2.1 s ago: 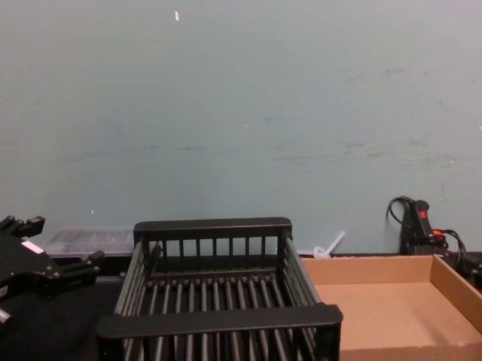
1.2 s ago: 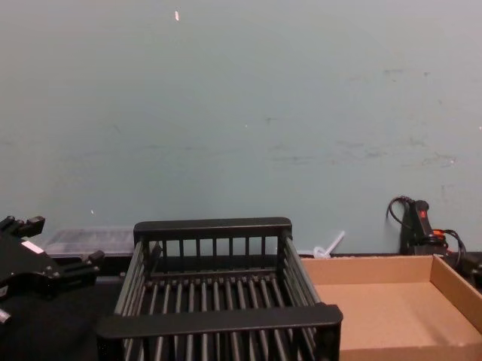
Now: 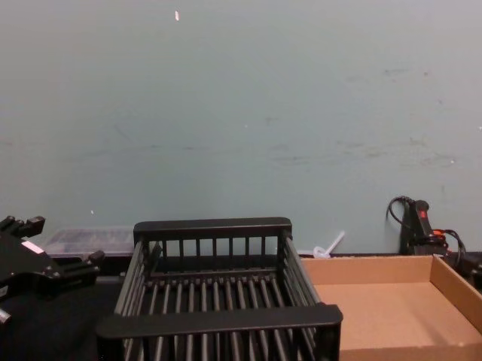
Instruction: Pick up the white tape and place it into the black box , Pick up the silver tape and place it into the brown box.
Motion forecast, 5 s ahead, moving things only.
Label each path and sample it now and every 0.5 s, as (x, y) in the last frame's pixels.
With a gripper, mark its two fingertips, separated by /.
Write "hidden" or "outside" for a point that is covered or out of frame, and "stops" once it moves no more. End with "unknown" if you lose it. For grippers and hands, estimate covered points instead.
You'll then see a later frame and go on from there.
robot's right gripper: (466, 255)/outside (461, 263)/outside (458, 301)/outside (460, 358)/outside outside outside outside outside outside outside outside

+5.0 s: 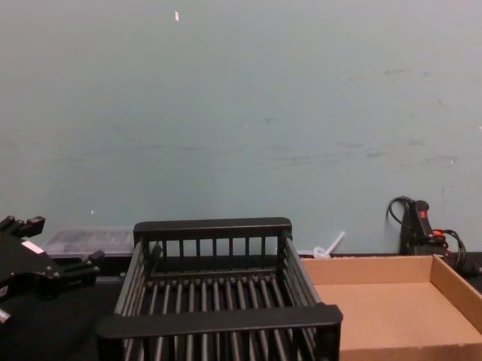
silver tape roll: hidden (449, 359) (444, 317) (423, 292) (402, 274) (388, 284) (387, 306) (389, 311) stops
robot's right gripper: outside (454, 350)/(461, 345) (449, 288)/(456, 284) (432, 258)/(439, 256) (407, 250)/(415, 247) (395, 262)/(402, 260) (393, 263)/(403, 260) (381, 266)/(411, 257) (375, 268)/(418, 255) (376, 265)/(420, 252) (393, 250)/(437, 234)

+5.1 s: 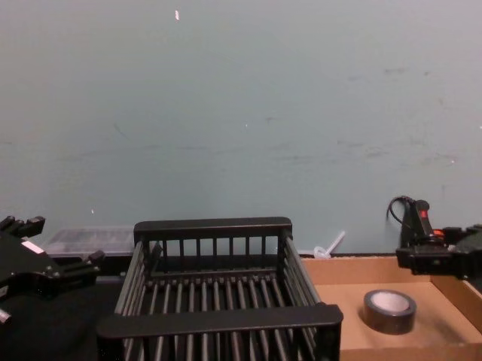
robot's right gripper: (398, 250)/(443, 233) (425, 294)/(468, 269) outside/(453, 328) outside/(392, 347) outside/(335, 357) outside outside outside outside outside outside

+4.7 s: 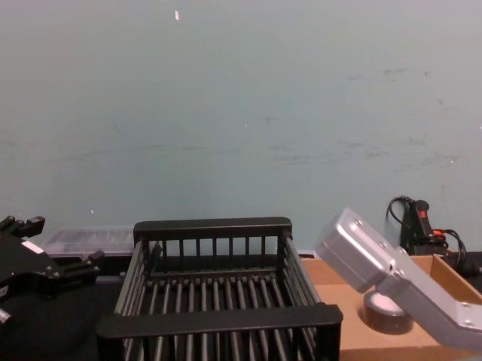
white tape roll: hidden hidden hidden hidden hidden hidden hidden hidden hidden (256, 359) (268, 304)
robot's right gripper: outside outside outside outside outside outside outside outside outside (266, 346)/(269, 340) (278, 264)/(282, 260)

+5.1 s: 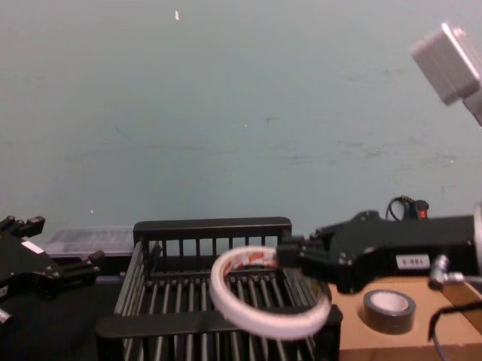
white tape roll: (270, 293) (266, 244) (251, 241) (243, 251) (242, 264) (246, 307) (246, 316) stops
robot's right gripper: (279, 249)/(283, 245) (281, 212)/(286, 209) (269, 213)/(273, 210) (260, 225)/(264, 223) (259, 229)/(264, 226) (253, 231)/(266, 224) (242, 236)/(274, 219) (238, 239)/(279, 216) (238, 236)/(279, 214) (267, 212)/(310, 193) (347, 203)/(393, 187)

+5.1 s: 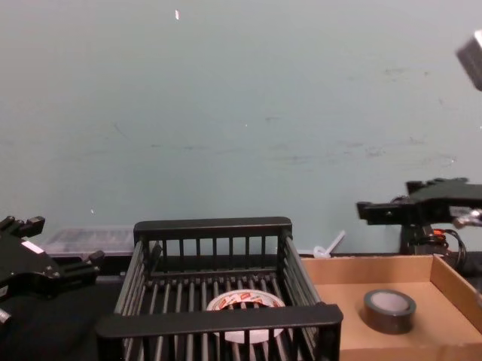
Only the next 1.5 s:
robot's right gripper: (360, 204)/(406, 187) (399, 213)/(450, 194) (415, 230)/(466, 204) (417, 239)/(468, 210)

